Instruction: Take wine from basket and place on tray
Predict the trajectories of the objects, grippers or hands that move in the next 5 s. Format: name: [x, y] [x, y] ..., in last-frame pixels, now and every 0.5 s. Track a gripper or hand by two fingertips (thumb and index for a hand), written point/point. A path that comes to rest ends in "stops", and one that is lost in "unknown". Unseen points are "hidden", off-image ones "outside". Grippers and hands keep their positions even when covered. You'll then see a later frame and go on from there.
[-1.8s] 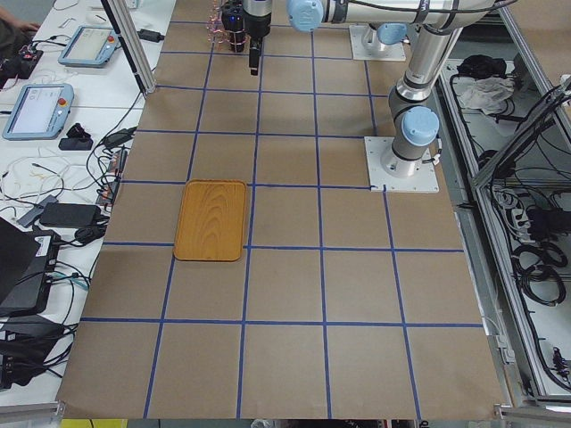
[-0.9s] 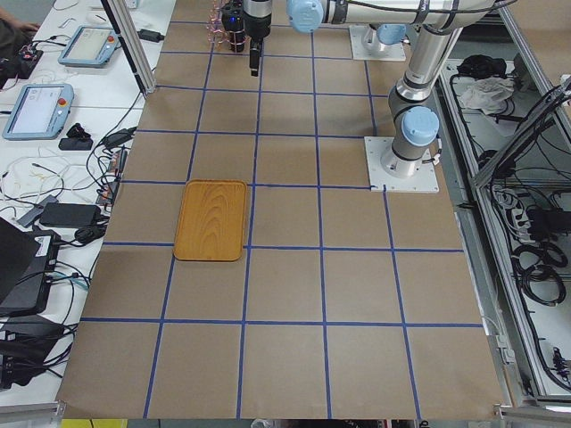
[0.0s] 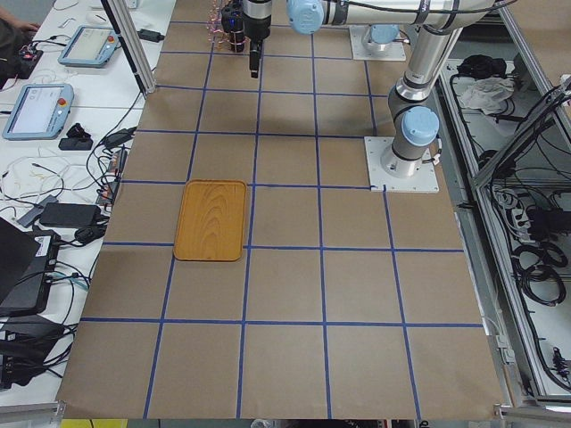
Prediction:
dark wine bottle: hidden hidden hidden hidden hidden hidden hidden [265, 38] [266, 60] [268, 82] [267, 87]
robot's left gripper: [255, 78]/[257, 60] [255, 78]/[257, 59] [255, 78]/[257, 60] [255, 78]/[257, 60] [254, 78]/[256, 60] [254, 78]/[256, 59] [254, 78]/[256, 59] [251, 84]/[252, 65] [250, 90]/[251, 70] stops
robot's right gripper: outside outside outside outside outside outside outside [262, 14]/[265, 9] [262, 43]/[265, 39] [267, 56]/[270, 52] [270, 62]/[273, 57]

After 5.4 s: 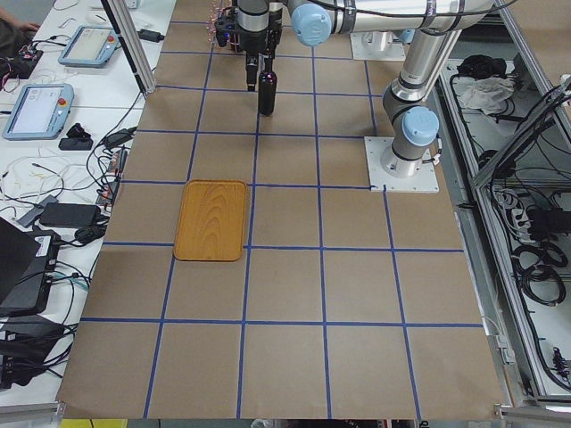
robot's left gripper: [252, 91]/[252, 71] [252, 91]/[252, 72] [252, 91]/[252, 71] [252, 91]/[252, 72] [251, 90]/[252, 71] [253, 77]/[255, 58] [259, 60]/[261, 43] [261, 70]/[264, 53] [262, 76]/[265, 61] [264, 77]/[266, 67] [266, 76]/[267, 69]
robot's right gripper: [267, 63]/[271, 59] [267, 64]/[271, 60] [267, 65]/[272, 60] [265, 63]/[274, 55] [264, 37]/[273, 27] outside outside outside stops

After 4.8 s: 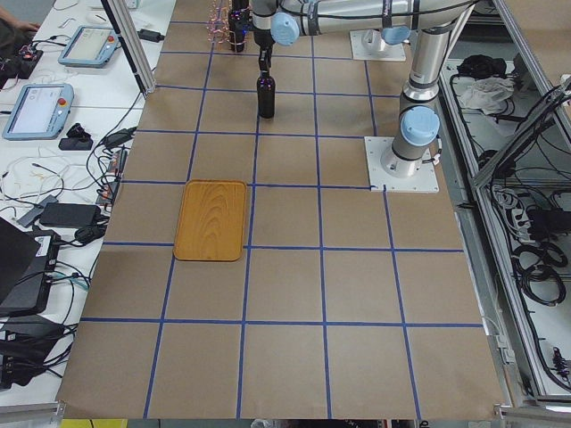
dark wine bottle: [266, 92] [264, 91] [250, 109] [234, 129] [217, 149] [210, 170] [205, 191] [204, 197] stops
person's hand: outside outside outside outside [43, 8]/[46, 12] [54, 9]/[57, 14] [68, 10]/[72, 16] stops
robot's left gripper: [266, 77]/[268, 68] [265, 75]/[266, 69] [257, 73]/[259, 67] [236, 85]/[239, 78] [216, 125]/[219, 118] [206, 166]/[210, 158] [202, 179]/[206, 171] [201, 182]/[205, 174] [202, 186]/[209, 170] [218, 156]/[223, 133] [233, 95]/[236, 76]

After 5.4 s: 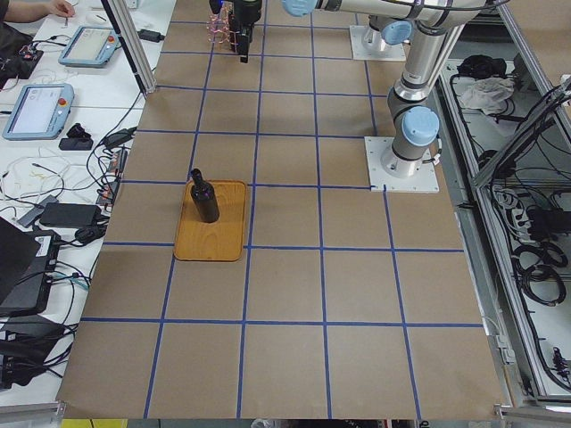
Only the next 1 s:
robot's left gripper: [244, 63]/[248, 43] [259, 60]/[263, 41] [265, 65]/[268, 47]

